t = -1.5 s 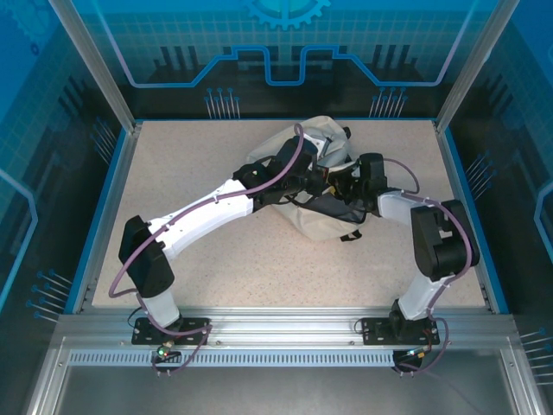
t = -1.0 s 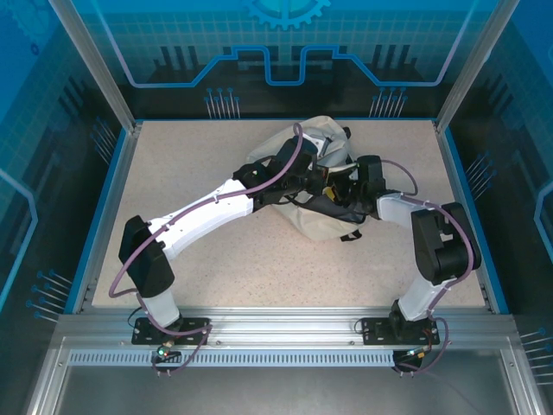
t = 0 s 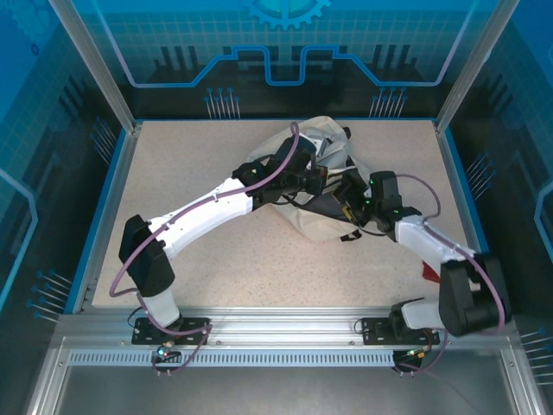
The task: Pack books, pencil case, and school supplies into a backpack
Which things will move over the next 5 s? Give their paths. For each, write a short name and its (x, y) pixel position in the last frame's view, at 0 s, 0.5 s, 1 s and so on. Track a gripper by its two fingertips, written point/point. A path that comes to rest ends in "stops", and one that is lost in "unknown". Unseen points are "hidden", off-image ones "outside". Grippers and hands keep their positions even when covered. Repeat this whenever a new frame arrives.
robot's left gripper: (318, 168)/(318, 168) (312, 178)/(333, 179) (235, 204)/(256, 193) (232, 217)/(252, 204) (245, 218)/(263, 206) (260, 220)/(275, 208) (273, 211)/(284, 198) (281, 210)/(290, 199) (284, 210)/(287, 206) stops
robot's right gripper: (337, 193)/(345, 208) (375, 216)/(387, 229) (309, 203)/(325, 204) (291, 209)/(299, 209) (293, 216)/(296, 216) (294, 210)/(294, 210) (299, 212)/(299, 212) (298, 212)/(298, 212) (300, 213)/(302, 213) (299, 208)/(305, 210) (297, 214)/(301, 214)

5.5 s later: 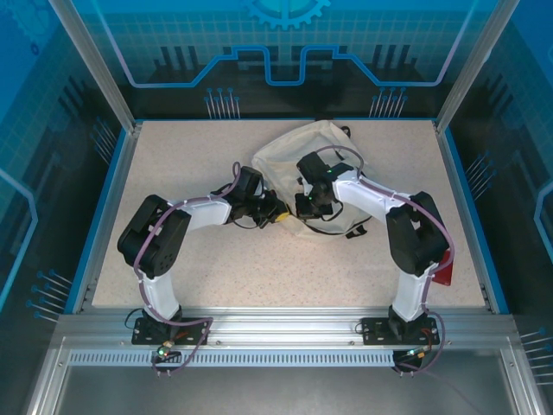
beige backpack: (311, 179) (312, 179) (311, 179) (305, 178) (302, 178) stops
robot's left gripper: (285, 209)/(286, 209) (285, 209)/(286, 208) (284, 208)/(284, 207) (261, 192)/(263, 190) (250, 201)/(259, 192) (254, 204)/(261, 194) (259, 207)/(260, 205) (259, 204)/(260, 204) (259, 206)/(260, 205) (257, 215)/(263, 207) (262, 216)/(266, 207)
robot's right gripper: (304, 215)/(304, 215) (321, 213)/(321, 213) (328, 214)/(328, 214) (281, 201)/(281, 201) (266, 201)/(266, 201) (273, 199)/(273, 199) (274, 203)/(276, 204) (272, 208)/(277, 209) (278, 203)/(278, 203) (271, 205)/(271, 205) (274, 205)/(274, 206)

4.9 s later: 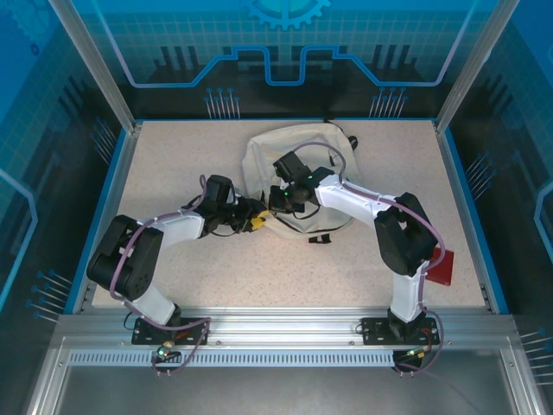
robot's left gripper: (262, 215)/(266, 207) (265, 215)/(268, 206) (267, 214)/(267, 213) (263, 214)/(264, 213) (260, 212)/(267, 203) (263, 207)/(264, 207) (264, 205)/(264, 204) (260, 200)/(260, 200) (237, 198)/(244, 187) (255, 212)/(261, 195) (264, 207)/(265, 203)
robot's right gripper: (274, 206)/(274, 206) (275, 207)/(276, 207) (279, 205)/(279, 205) (278, 204)/(278, 204) (276, 208)/(276, 208) (284, 211)/(284, 211) (304, 208)/(304, 208) (299, 207)/(299, 207) (272, 196)/(272, 196) (272, 198)/(272, 198) (284, 203)/(284, 203)

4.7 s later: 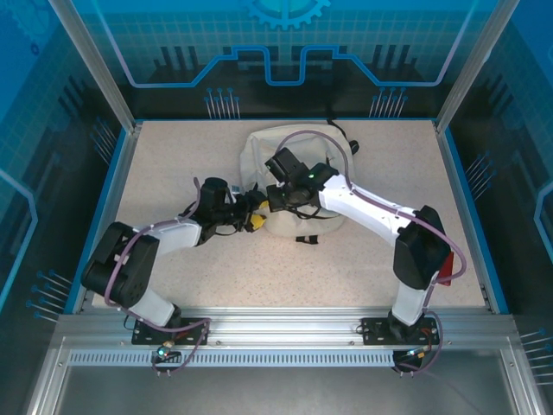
beige backpack: (296, 179) (293, 180) (291, 180) (287, 181) (280, 182) (275, 183) (275, 183) (274, 184) (270, 186) (265, 188) (264, 189)
robot's left gripper: (263, 212)/(267, 196) (263, 207)/(264, 206) (251, 206)/(252, 204) (233, 206)/(234, 205) (207, 207)/(216, 192) (228, 222)/(234, 201) (240, 216)/(241, 208) (235, 216)/(236, 214) (220, 211)/(221, 209) (208, 223)/(217, 206) (233, 228)/(239, 215)
robot's right gripper: (277, 198)/(278, 198) (292, 201)/(292, 201) (312, 199)/(312, 199) (313, 196)/(313, 196) (272, 211)/(272, 211) (257, 209)/(257, 209) (262, 211)/(262, 211) (304, 198)/(304, 198) (292, 199)/(292, 199) (262, 218)/(262, 218) (261, 226)/(261, 226)

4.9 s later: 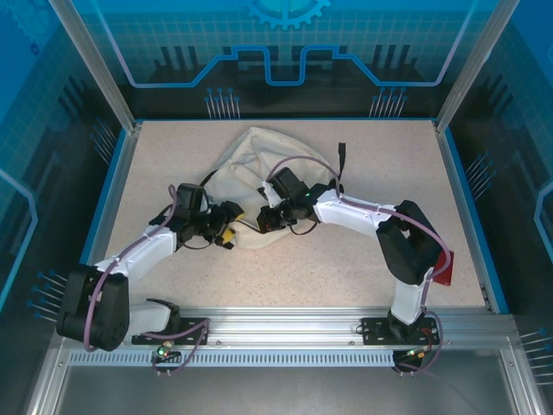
beige backpack: (264, 188) (264, 189) (264, 189) (264, 189) (273, 195) (283, 203) stops
robot's left gripper: (230, 228)/(239, 211) (231, 236)/(232, 235) (231, 237)/(232, 235) (232, 234)/(233, 233) (219, 222)/(235, 207) (239, 202)/(263, 190) (293, 188)/(314, 186) (306, 185)/(320, 185) (308, 188)/(313, 188) (307, 187)/(315, 188) (308, 185)/(309, 186)
robot's right gripper: (260, 224)/(261, 224) (272, 221)/(272, 221) (289, 213)/(289, 213) (302, 201)/(302, 201) (328, 206)/(328, 206) (338, 199)/(357, 207) (339, 192)/(356, 202) (336, 194)/(352, 205) stops

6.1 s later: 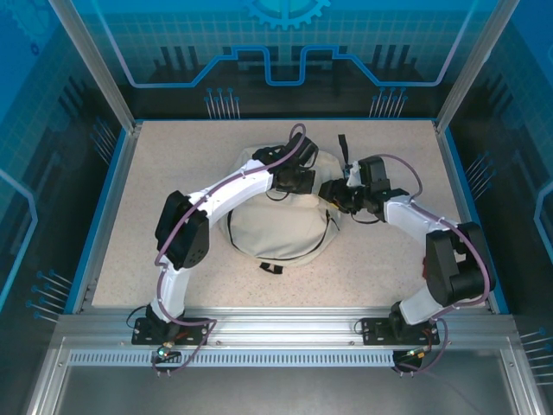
red wallet: (439, 266) hidden hidden hidden (439, 266) (428, 261) (411, 252) (393, 243) (382, 240) (372, 239) (365, 238)
robot's left gripper: (298, 180)/(299, 180) (299, 181)/(299, 181) (264, 181)/(264, 181) (233, 181)/(234, 181) (208, 176)/(239, 167) (211, 177)/(241, 169) (214, 178)/(244, 169) (220, 179)/(249, 169) (226, 181)/(254, 170) stops
robot's right gripper: (320, 192)/(328, 199) (318, 199)/(319, 200) (325, 204)/(325, 204) (314, 198)/(321, 201) (371, 205)/(395, 218) (420, 240)/(438, 262) (423, 246)/(438, 271) (386, 230)/(404, 249) (352, 217)/(372, 231) (373, 228)/(386, 235) (370, 237)/(378, 241)

